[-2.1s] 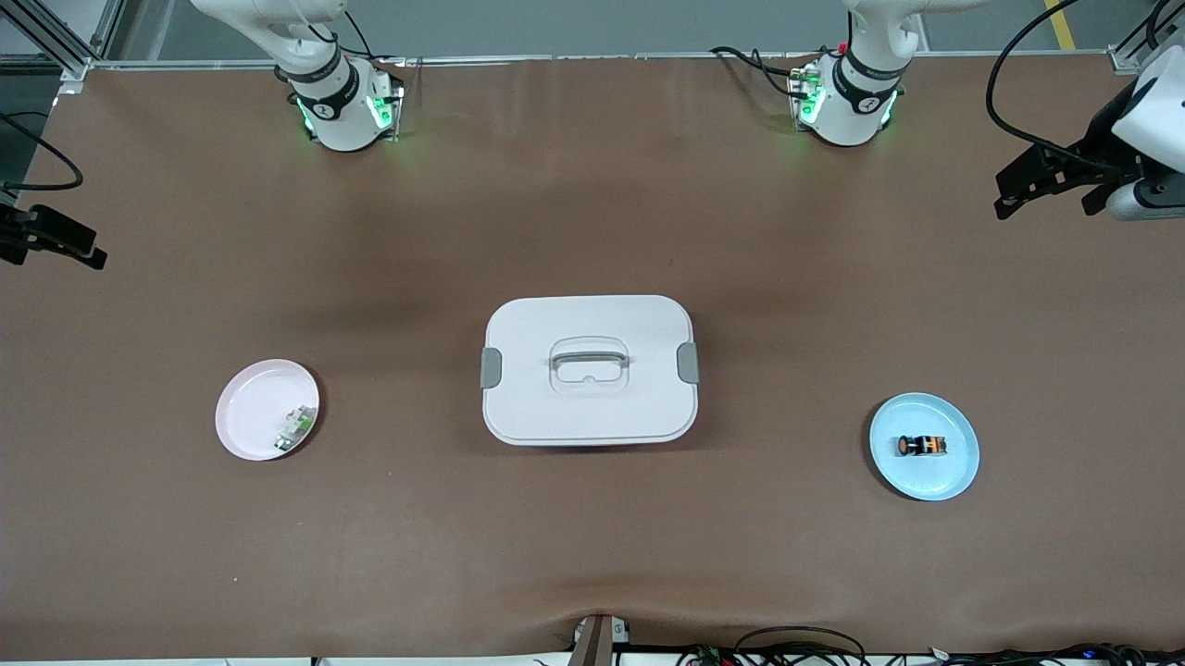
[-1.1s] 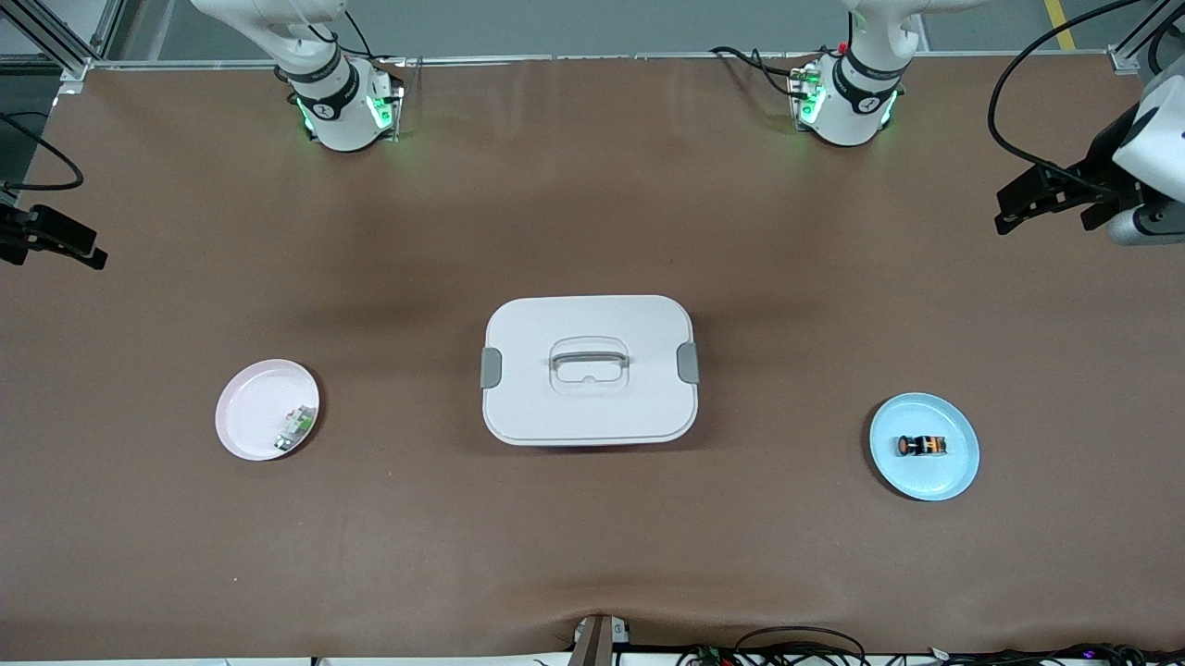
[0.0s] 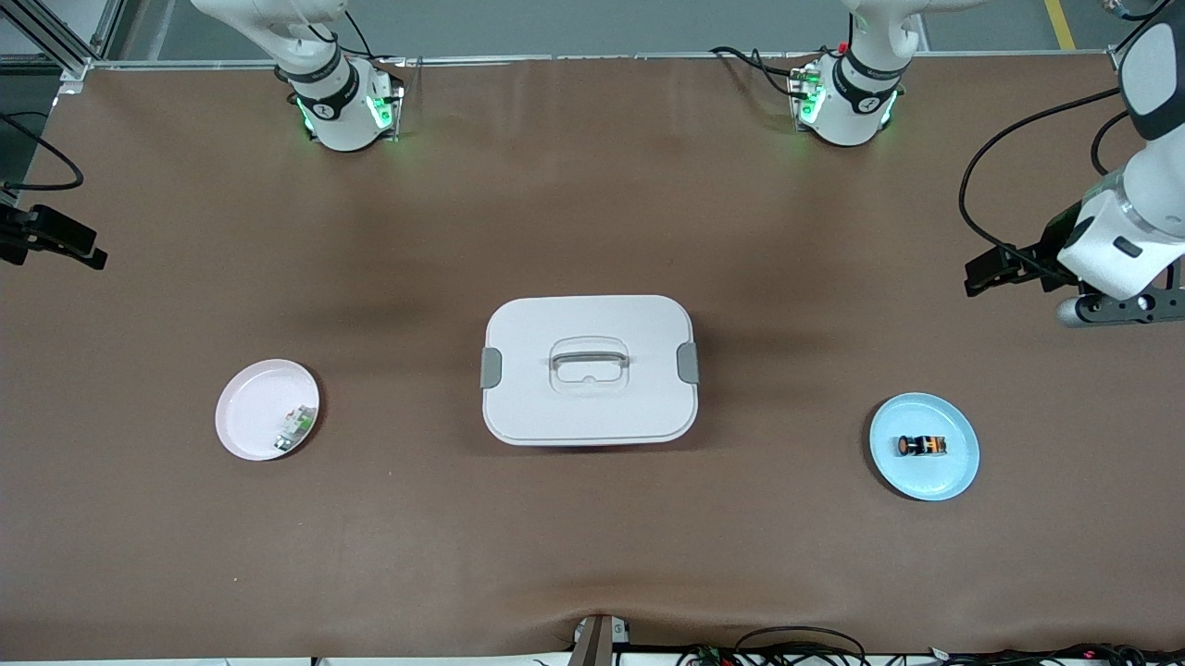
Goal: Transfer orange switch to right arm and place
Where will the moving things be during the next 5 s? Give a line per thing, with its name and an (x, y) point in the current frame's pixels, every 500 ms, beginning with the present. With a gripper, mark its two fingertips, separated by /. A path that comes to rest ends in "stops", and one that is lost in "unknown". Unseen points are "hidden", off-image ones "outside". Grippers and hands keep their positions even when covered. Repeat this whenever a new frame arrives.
robot's left gripper: (970, 290)/(1040, 286) (945, 315)/(1009, 311) (921, 330)/(981, 326) (905, 360)/(961, 355) (885, 384)/(937, 379) (879, 402)/(929, 397) (888, 419)/(938, 414) (907, 422)/(959, 419) (907, 430)/(959, 428) (903, 438)/(953, 437) (902, 447)/(953, 446)

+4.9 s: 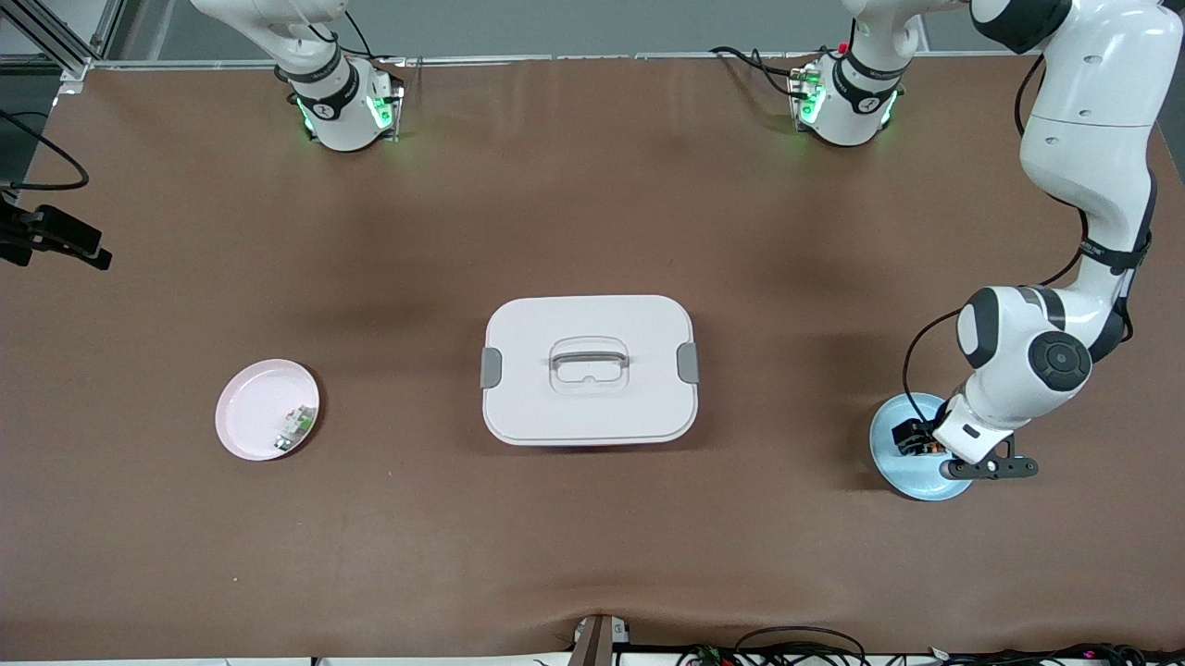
orange and black switch: (922, 446) (922, 446) (922, 446) (917, 439) (897, 430) (867, 418) (801, 409) (742, 396) (705, 381) (666, 367) (624, 355)
robot's left gripper: (903, 446)/(953, 445) (897, 450)/(947, 449) (900, 451)/(938, 450) (903, 451)/(941, 450) (893, 432)/(933, 431) (850, 424)/(888, 417) (787, 418)/(821, 401) (724, 406)/(754, 382) (692, 401)/(719, 372) (647, 386)/(672, 353) (609, 387)/(626, 349)
robot's right gripper: (32, 259)/(106, 263) (32, 259)/(106, 263) (32, 259)/(106, 263) (32, 259)/(106, 263) (31, 260)/(106, 263) (27, 261)/(102, 265) (34, 266)/(108, 268) (129, 260)/(199, 257) (235, 257)/(290, 254) (357, 264)/(408, 262) (437, 272)/(477, 270)

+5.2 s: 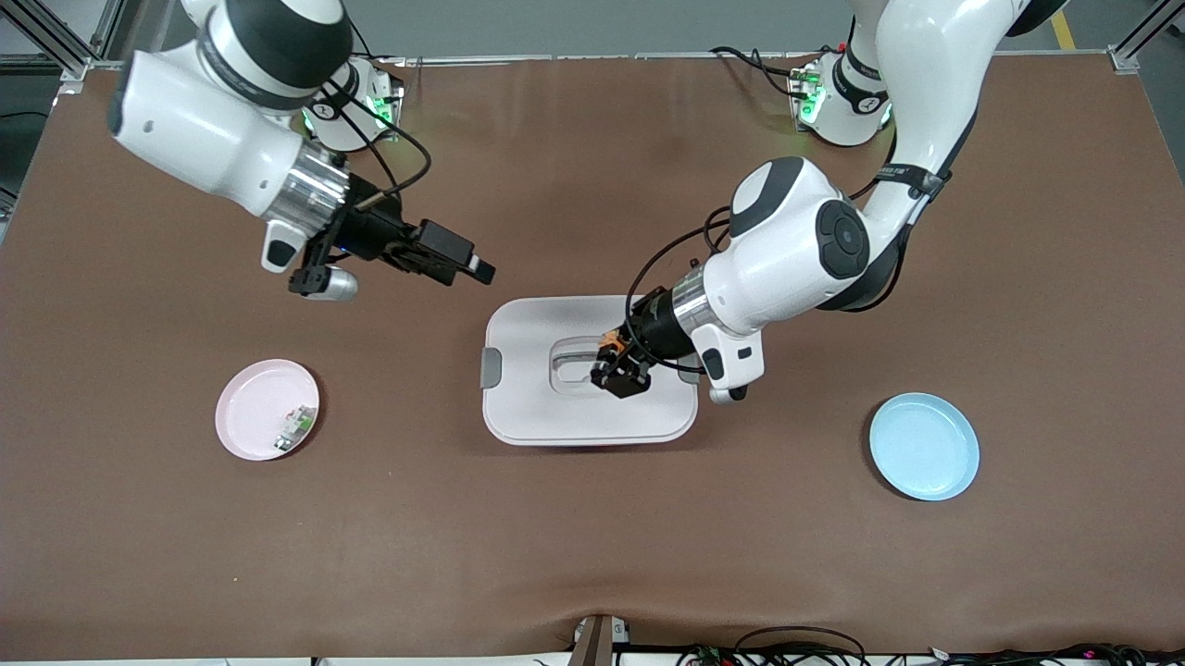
orange and black switch: (611, 352) (594, 331) (579, 304) (577, 297) (574, 294) (574, 294) (574, 294) (574, 294) (574, 294) (566, 304) (541, 318)
robot's left gripper: (597, 381)/(611, 341) (582, 364)/(589, 319) (570, 335)/(577, 290) (567, 329)/(573, 283) (563, 324)/(570, 278) (563, 324)/(570, 278) (562, 324)/(569, 278) (562, 324)/(569, 277) (562, 324)/(569, 278) (563, 326)/(570, 278) (570, 337)/(578, 274)
robot's right gripper: (455, 279)/(492, 278) (500, 300)/(537, 299) (521, 295)/(553, 297) (547, 289)/(579, 295) (563, 281)/(597, 287) (571, 283)/(604, 288) (577, 290)/(601, 290) (581, 292)/(597, 291) (581, 292)/(597, 291) (579, 294)/(595, 293) (559, 304)/(574, 305)

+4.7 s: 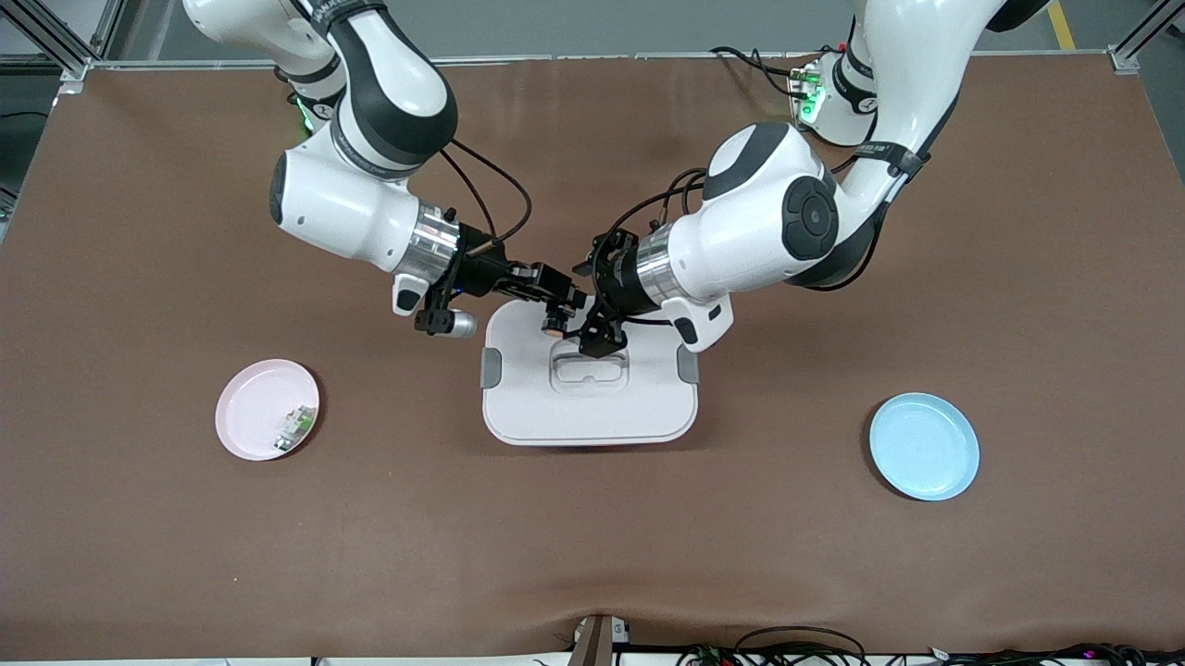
orange and black switch: (559, 313) (526, 322) (398, 334) (292, 345) (234, 361) (206, 380) (205, 393) (218, 395) (232, 398) (247, 400) (256, 401)
robot's left gripper: (568, 335)/(575, 275) (580, 340)/(589, 278) (638, 355)/(656, 297) (747, 361)/(782, 313) (850, 361)/(899, 326) (932, 370)/(992, 342) (1002, 342)/(1075, 326) (1015, 319)/(1093, 304) (996, 275)/(1075, 263) (1003, 242)/(1083, 233) (1001, 242)/(1082, 233)
robot's right gripper: (570, 302)/(585, 302) (533, 310)/(549, 309) (387, 321)/(406, 312) (277, 342)/(300, 326) (209, 366)/(230, 345) (184, 390)/(201, 368) (189, 410)/(200, 387) (204, 412)/(213, 390) (220, 410)/(228, 389) (236, 412)/(243, 392) (245, 412)/(252, 392)

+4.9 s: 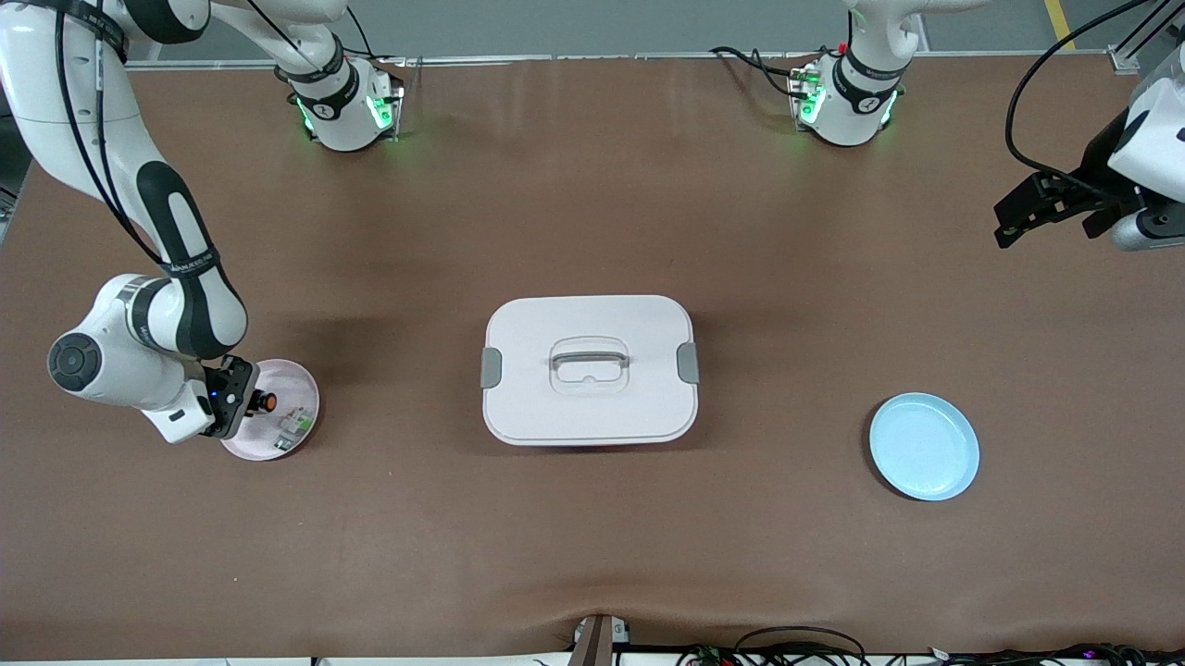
robot's right gripper: (245, 412)/(252, 392) (245, 413)/(253, 393) (238, 424)/(254, 385) (230, 431)/(249, 384) (213, 427)/(239, 382) (205, 414)/(249, 388) (193, 396)/(242, 396) (162, 384)/(214, 386) (112, 366)/(172, 366) (53, 310)/(121, 309) (44, 256)/(113, 261)

